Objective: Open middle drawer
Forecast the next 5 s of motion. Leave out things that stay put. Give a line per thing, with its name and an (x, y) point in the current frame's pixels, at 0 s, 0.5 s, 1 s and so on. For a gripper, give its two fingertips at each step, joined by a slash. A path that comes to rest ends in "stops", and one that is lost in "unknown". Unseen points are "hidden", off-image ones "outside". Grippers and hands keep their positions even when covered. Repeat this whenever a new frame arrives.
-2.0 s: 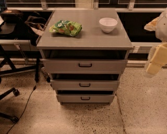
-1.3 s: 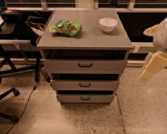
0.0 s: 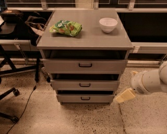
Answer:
robot gripper: (132, 72)/(115, 102) (131, 75)/(113, 104) (125, 77)/(112, 105) (120, 79)/(111, 104) (117, 82)/(110, 100) (114, 87)/(111, 95) (111, 92)/(111, 93) (110, 90)/(110, 92) (110, 87)/(110, 88) (109, 84)/(109, 85) (107, 80)/(106, 81)

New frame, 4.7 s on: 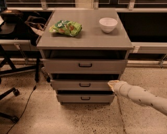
gray drawer with black handle: (85, 82) (85, 82) (85, 82) (85, 82) (85, 82) (85, 82) (85, 83) (85, 84) (85, 84) (85, 85) (85, 86)
robot gripper: (109, 82)/(108, 83) (106, 79)/(105, 80) (105, 79)/(105, 80) (106, 78)/(105, 80) (106, 76)/(105, 78) (106, 77)/(105, 78) (106, 77)/(105, 78) (106, 77)/(106, 79) (107, 78)/(106, 80) (107, 79)/(106, 81) (105, 81)/(105, 82)

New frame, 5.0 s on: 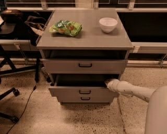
gray drawer with black handle: (85, 86) (85, 88) (85, 89) (85, 91) (85, 91) (85, 93) (85, 94) (85, 96) (85, 98) (85, 99) (85, 99)
robot gripper: (105, 81)/(105, 82) (106, 83)/(106, 84) (106, 86)/(106, 87) (106, 88)/(105, 90) (105, 90)/(105, 91) (106, 92)/(105, 94) (107, 95)/(106, 97) (108, 98)/(107, 100) (109, 101)/(108, 103) (111, 105)/(110, 106) (114, 102)/(111, 113)

